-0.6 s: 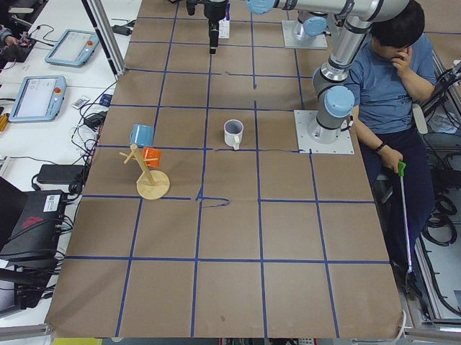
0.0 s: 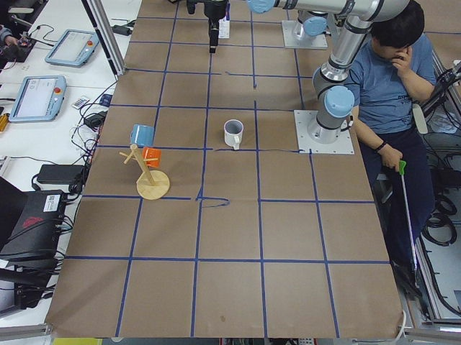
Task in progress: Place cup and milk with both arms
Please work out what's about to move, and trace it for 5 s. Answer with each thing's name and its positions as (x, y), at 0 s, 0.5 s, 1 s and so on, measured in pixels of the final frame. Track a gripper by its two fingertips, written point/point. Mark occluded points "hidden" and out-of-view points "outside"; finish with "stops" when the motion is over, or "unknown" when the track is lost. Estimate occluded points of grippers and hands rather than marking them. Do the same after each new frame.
left gripper: (212, 53)/(213, 50) (213, 53)/(214, 50) (214, 54)/(214, 50) (214, 54)/(215, 50) (214, 55)/(215, 51) (217, 65)/(217, 61) (223, 87)/(223, 83) (230, 109)/(229, 105) (233, 121)/(232, 118) (234, 126)/(233, 122) (230, 118)/(229, 114)

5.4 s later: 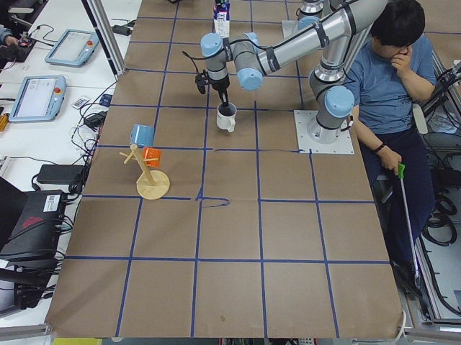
white mug: (226, 117) (228, 93) (229, 70) (230, 66) stops
blue and white milk carton: (222, 19) hidden hidden (218, 13) (219, 16) (221, 24) (223, 32) (225, 39) (227, 44) stops
left gripper: (226, 109)/(225, 106) (227, 86)/(227, 82) (227, 62)/(228, 59) (228, 57)/(230, 55) (227, 57)/(229, 54) (221, 55)/(222, 52) (215, 53)/(216, 49) (211, 52)/(212, 48) stops

